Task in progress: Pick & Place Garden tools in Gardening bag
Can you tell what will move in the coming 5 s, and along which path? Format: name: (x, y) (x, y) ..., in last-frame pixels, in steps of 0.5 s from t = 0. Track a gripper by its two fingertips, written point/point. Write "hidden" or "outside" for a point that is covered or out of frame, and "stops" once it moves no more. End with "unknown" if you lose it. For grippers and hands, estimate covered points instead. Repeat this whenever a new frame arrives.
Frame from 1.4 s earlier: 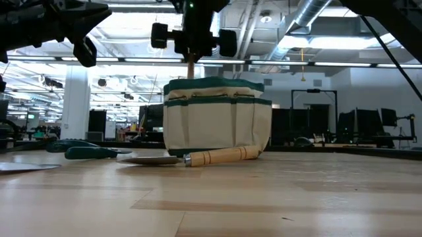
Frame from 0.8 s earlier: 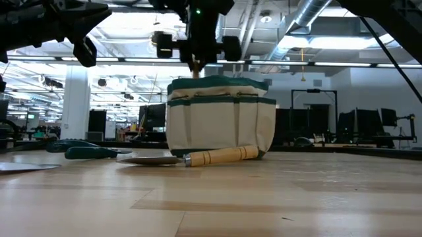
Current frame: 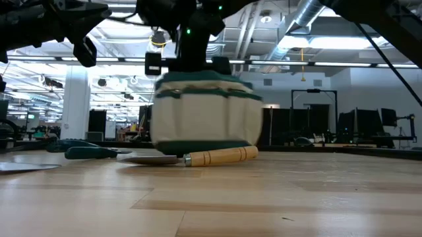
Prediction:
canvas gardening bag with green trim: (206, 113) (204, 114) (201, 114) (200, 115) (200, 115) (200, 115) (200, 115) (200, 115) (200, 115) (231, 115) (231, 115)
wooden-handled garden tool: hidden hidden (179, 100) (179, 100) (179, 100) (179, 100) (179, 100) (179, 100) (179, 100) (196, 99) (196, 99)
robot's left gripper: (109, 10)/(108, 9) (109, 10)/(109, 9) (109, 10)/(109, 9) (109, 10)/(109, 9) (109, 11)/(109, 10) (110, 11)/(110, 11) (110, 11)/(109, 10) (110, 11)/(110, 11) (111, 13)/(111, 13) (113, 16)/(113, 15) (115, 20)/(115, 19)
robot's right gripper: (182, 87)/(186, 87) (178, 90)/(186, 90) (171, 80)/(190, 80) (165, 49)/(185, 52) (221, 3)/(241, 14) (341, 2)/(354, 18) (282, 24)/(285, 52) (224, 76)/(222, 83) (214, 116)/(207, 115) (239, 93)/(248, 110) (224, 73)/(258, 91)

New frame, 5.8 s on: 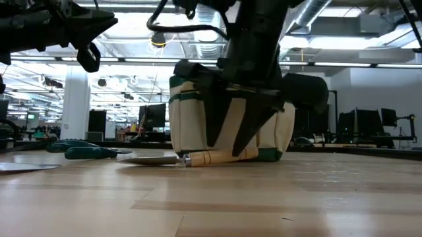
narrow trowel with wooden handle: (189, 158) (200, 158) (212, 159) (217, 159) stops
robot's right gripper: (212, 142)/(234, 151) (246, 151)/(270, 155) (300, 148)/(334, 147) (203, 98)/(224, 107) (193, 131)/(216, 138) (236, 114)/(266, 120) outside outside outside outside outside

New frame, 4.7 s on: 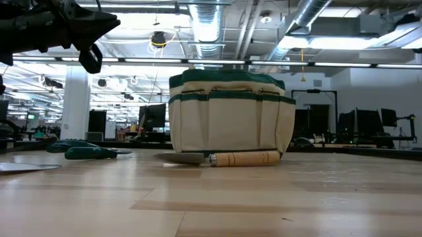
wide shovel with wooden handle: hidden hidden (414, 172) (414, 172) (414, 172) (416, 175) (408, 139) (331, 91) (234, 55) (226, 38) (221, 24)
robot's right gripper: outside outside (379, 150)/(391, 154) (378, 101)/(350, 111) (413, 152)/(368, 157) (380, 181)/(356, 179) (342, 159)/(338, 160) (245, 36)/(249, 40) (232, 20)/(236, 23) (227, 13)/(231, 16) outside

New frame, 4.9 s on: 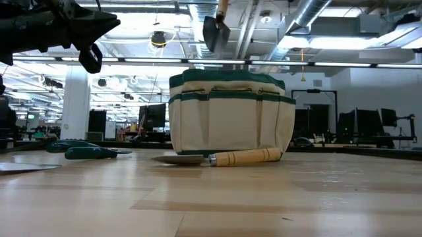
wide shovel with wooden handle: (220, 21) (226, 38) (228, 55) (235, 53) (233, 61) (229, 79) (229, 86) (232, 86) (229, 85) stops
robot's right gripper: outside (229, 1)/(234, 4) (223, 12)/(227, 15) (229, 20)/(234, 22) (228, 23)/(233, 25) (218, 42)/(223, 43) (215, 53)/(221, 54) (209, 55)/(228, 58) (233, 22)/(249, 25) (197, 2)/(203, 20) (226, 76)/(222, 85)

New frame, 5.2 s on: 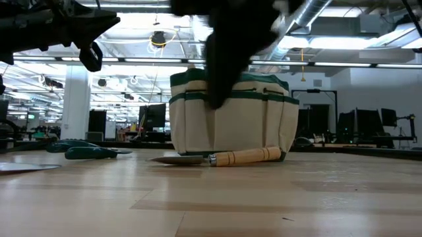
narrow trowel with wooden handle: (216, 158) (216, 158) (216, 158) (216, 158) (224, 158) (229, 159) (226, 53) (244, 9) (266, 31) (270, 52) (268, 57)
wide shovel with wooden handle: (226, 86) hidden hidden hidden hidden hidden (226, 97) stops
robot's right gripper: (220, 103)/(214, 106) (216, 140)/(210, 137) (214, 137)/(209, 135) (216, 141)/(210, 138) (228, 163)/(220, 159) (228, 165)/(226, 164) (190, 52)/(194, 54) (252, 4)/(257, 6) (259, 30)/(264, 33) (264, 53)/(269, 55) (261, 52)/(266, 54)

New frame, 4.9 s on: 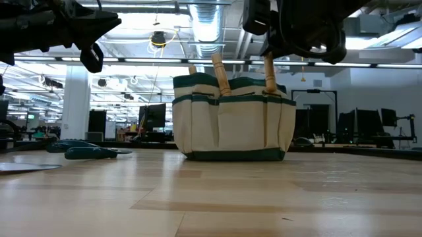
narrow trowel with wooden handle: (268, 56) (267, 63) (265, 67) (267, 63) (269, 61) (269, 62) (269, 56) (268, 58) (269, 61) (269, 64) (262, 77)
robot's right gripper: (262, 52)/(267, 54) (253, 54)/(258, 56) (259, 59)/(264, 61) (261, 48)/(266, 49) (263, 56)/(267, 57) (262, 56)/(267, 57) (260, 53)/(265, 54) (262, 52)/(266, 53) (262, 54)/(267, 55) (262, 59)/(266, 60) (256, 65)/(261, 66)

